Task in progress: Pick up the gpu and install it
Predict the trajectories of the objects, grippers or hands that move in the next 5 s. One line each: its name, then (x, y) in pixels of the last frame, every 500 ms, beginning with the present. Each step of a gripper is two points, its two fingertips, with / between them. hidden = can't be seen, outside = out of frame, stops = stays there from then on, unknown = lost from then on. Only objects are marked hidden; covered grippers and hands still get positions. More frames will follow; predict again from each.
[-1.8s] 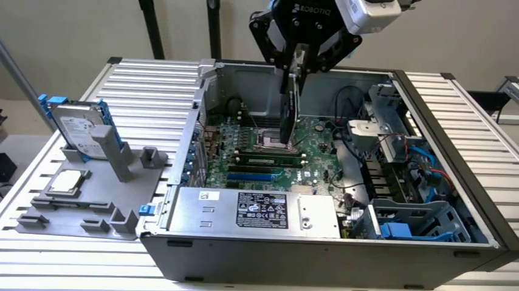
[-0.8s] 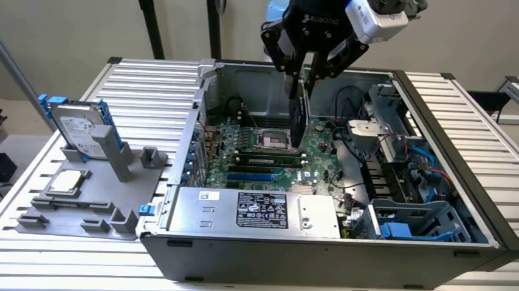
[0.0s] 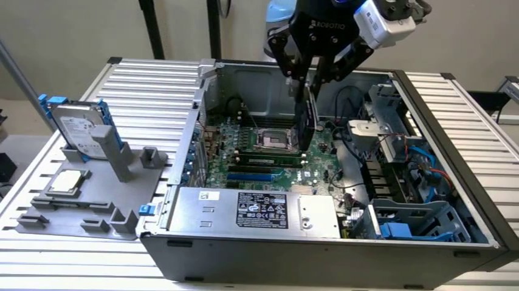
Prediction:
gripper: (311, 100)/(300, 100) (316, 101)/(305, 100) (316, 101)/(305, 101) (316, 101)/(305, 101) (316, 101)/(305, 101) (316, 101)/(305, 101) (316, 101)/(305, 102) (316, 102)/(305, 103) (315, 103)/(305, 105) (315, 105)/(306, 107) (314, 107)/(306, 110)

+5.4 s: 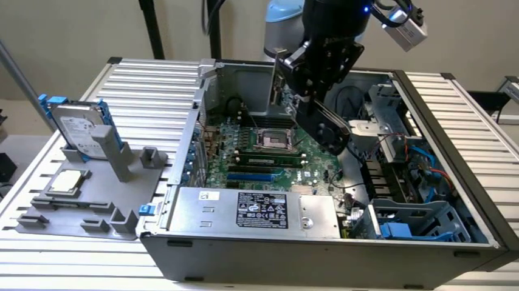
graphics card: (310, 116) (309, 116) (308, 116) (307, 116) (307, 116) (306, 116) (305, 116) (305, 116) (304, 117) (300, 118) (294, 120)
gripper: (314, 108)/(306, 112) (313, 110)/(306, 114) (313, 112)/(306, 116) (312, 112)/(307, 117) (311, 110)/(306, 116) (310, 109)/(306, 115) (309, 109)/(306, 116) (308, 110)/(306, 116) (307, 111)/(306, 117) (307, 112)/(306, 119) (304, 114)/(304, 121)

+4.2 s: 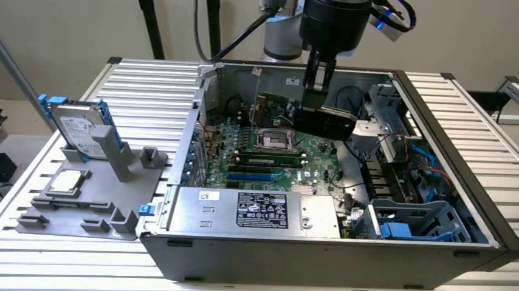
graphics card: (304, 117) (298, 119) (291, 121) (285, 123) (278, 125) (267, 129) (260, 133) (258, 139) (257, 144) (254, 148) (252, 152)
gripper: (307, 111)/(306, 118) (306, 113)/(306, 120) (301, 115)/(301, 122) (292, 118)/(291, 125) (280, 121)/(280, 128) (268, 124)/(267, 131) (262, 129)/(261, 136) (262, 135)/(261, 143) (260, 140)/(259, 148) (256, 144)/(256, 151) (255, 147)/(255, 154)

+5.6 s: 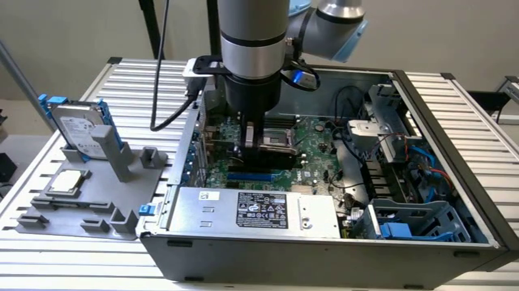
graphics card: (251, 155) (248, 158) (247, 159) (247, 159) (247, 159) (247, 160) (246, 161) stops
gripper: (254, 151)/(253, 158) (252, 154)/(251, 162) (252, 155)/(251, 163) (252, 155)/(251, 163) (252, 155)/(251, 162) (251, 155)/(251, 163) (251, 158)/(250, 165) stops

